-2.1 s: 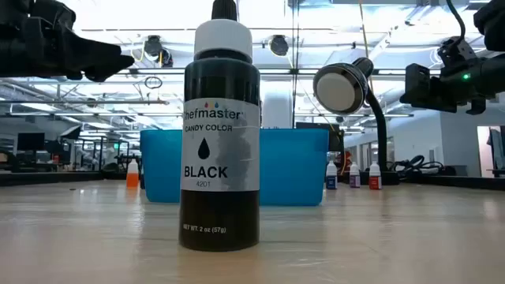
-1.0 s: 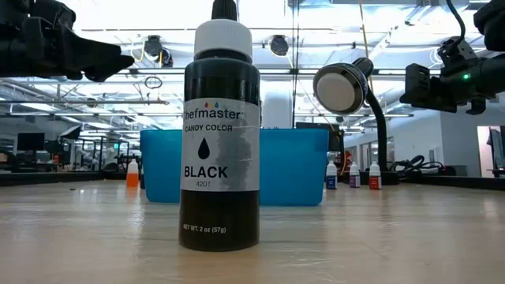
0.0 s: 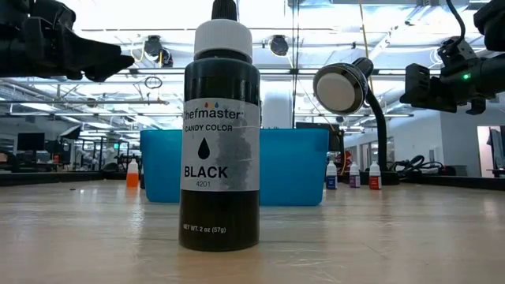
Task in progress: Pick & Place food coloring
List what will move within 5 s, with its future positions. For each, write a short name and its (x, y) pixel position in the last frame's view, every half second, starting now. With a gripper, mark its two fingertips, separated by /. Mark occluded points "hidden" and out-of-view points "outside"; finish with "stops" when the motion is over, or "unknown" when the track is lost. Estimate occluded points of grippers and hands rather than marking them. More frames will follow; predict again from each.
robot's right gripper: (397, 114)/(408, 117) (397, 114)/(408, 117) (397, 114)/(408, 117) (397, 114)/(408, 117) (397, 114)/(408, 117) (404, 115)/(416, 111) (388, 109)/(397, 114) (370, 72)/(376, 81) (354, 101)/(362, 105) (371, 151)/(379, 149) (363, 183)/(371, 182)

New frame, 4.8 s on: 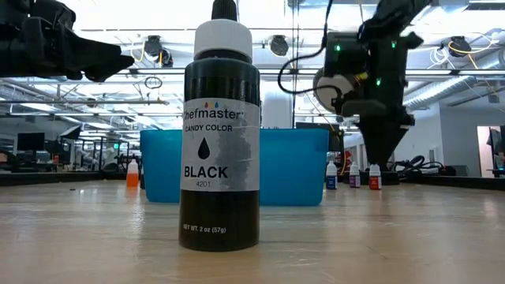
red food coloring bottle: (375, 176) (375, 176) (376, 176) (368, 173) (323, 99) (267, 89) hidden hidden hidden hidden hidden
robot's right gripper: (366, 174)/(375, 173) (361, 189)/(369, 188) (361, 195)/(369, 193) (356, 192)/(358, 191) (311, 116)/(313, 118) (261, 120)/(262, 121) (284, 190)/(284, 189) (288, 212)/(288, 208) (281, 179)/(283, 177) (319, 106)/(322, 104) (346, 152)/(353, 149)

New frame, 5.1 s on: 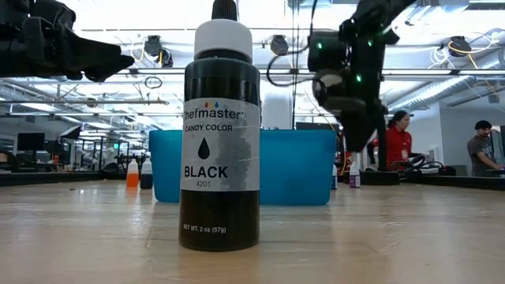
purple food coloring bottle: (354, 175) (354, 175) (354, 175) (354, 175) (354, 175) (326, 151) (291, 121) (270, 103) hidden hidden hidden
robot's right gripper: (348, 161)/(355, 159) (344, 180)/(351, 177) (343, 187)/(350, 185) (340, 186)/(346, 185) (341, 187)/(344, 186) (317, 129)/(319, 130) (266, 97)/(268, 98) (265, 157)/(266, 156) (261, 180)/(262, 179) (266, 201)/(267, 198) (260, 191)/(263, 189)

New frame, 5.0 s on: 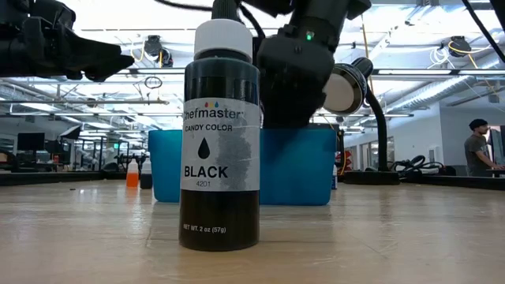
blue food coloring bottle: (331, 175) (331, 175) (331, 175) (331, 175) (331, 175) (330, 175) (330, 175) hidden (265, 61) hidden hidden
robot's right gripper: (260, 191)/(263, 189) (288, 119)/(290, 119) (321, 133)/(325, 131) (327, 172)/(331, 170) (322, 188)/(327, 187) (323, 194)/(328, 192) (322, 192)/(324, 191) (288, 109)/(290, 110) (257, 130)/(257, 129) (270, 177)/(270, 176) (282, 205)/(282, 204)

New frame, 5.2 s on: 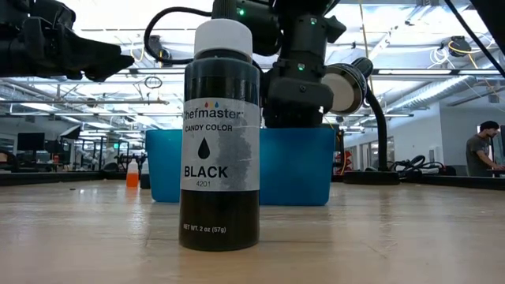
robot's right gripper: (279, 205)/(279, 203) (270, 170)/(272, 171) (290, 120)/(294, 118) (303, 159)/(309, 155) (306, 178)/(312, 175) (305, 190)/(311, 187) (307, 191)/(310, 189) (291, 147)/(292, 146) (271, 131)/(271, 131) (292, 178)/(293, 177) (292, 195)/(292, 194)

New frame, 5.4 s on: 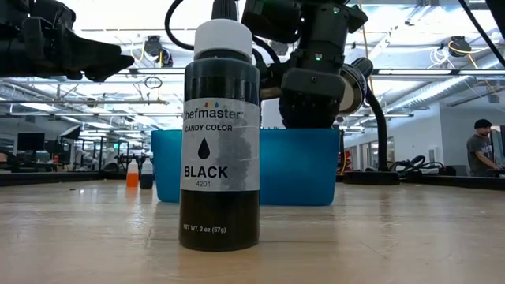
robot's right gripper: (290, 195)/(292, 191) (278, 141)/(281, 143) (287, 137)/(291, 136) (289, 164)/(293, 162) (289, 187)/(293, 185) (290, 188)/(294, 186) (284, 186)/(287, 184) (287, 166)/(288, 166) (258, 128)/(259, 128) (268, 181)/(269, 180) (275, 188)/(276, 187)

